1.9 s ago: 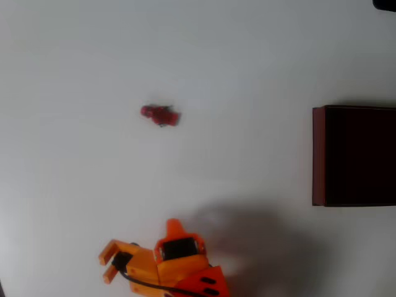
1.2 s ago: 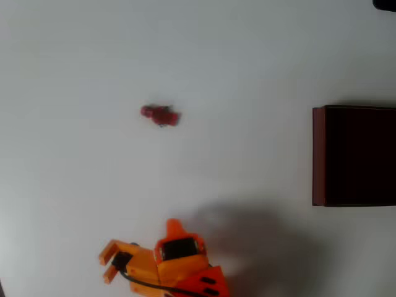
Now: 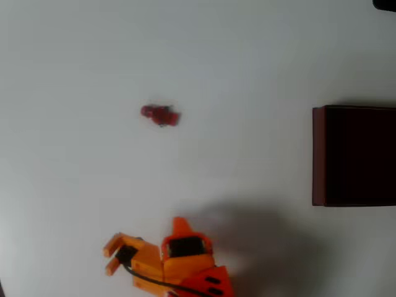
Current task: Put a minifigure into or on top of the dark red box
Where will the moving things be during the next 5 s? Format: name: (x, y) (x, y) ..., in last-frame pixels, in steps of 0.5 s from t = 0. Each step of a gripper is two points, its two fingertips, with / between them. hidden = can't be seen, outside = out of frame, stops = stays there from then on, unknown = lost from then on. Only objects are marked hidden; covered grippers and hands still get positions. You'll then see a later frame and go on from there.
gripper: (177, 222)/(177, 222) (160, 218)/(165, 205) (150, 205)/(154, 184) (152, 167)/(161, 141) (156, 143)/(165, 119) (155, 131)/(163, 108) (149, 130)/(158, 109) (140, 124)/(148, 103) (145, 123)/(153, 103) (148, 127)/(155, 108) (153, 122)/(160, 105)

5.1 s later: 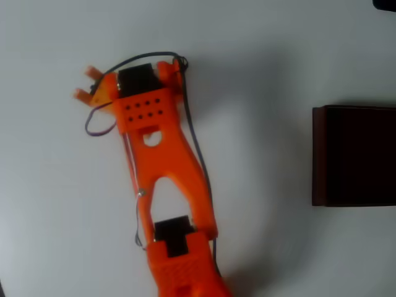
red minifigure: hidden hidden hidden hidden (286, 204) hidden hidden hidden (357, 147) stops
gripper: (153, 123)/(158, 111) (154, 127)/(157, 121) (206, 163)/(210, 156) (242, 206)/(248, 200) (299, 190)/(307, 186) (347, 159)/(354, 155) (350, 157)/(361, 150) (328, 168)/(346, 154) (260, 181)/(275, 164) (213, 206)/(222, 188) (202, 216)/(209, 196)

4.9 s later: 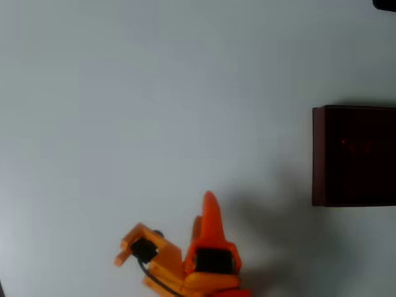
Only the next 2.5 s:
gripper: (200, 215)/(208, 194) (203, 218)/(206, 213) (201, 219)/(201, 218) (198, 219)/(198, 219) stops

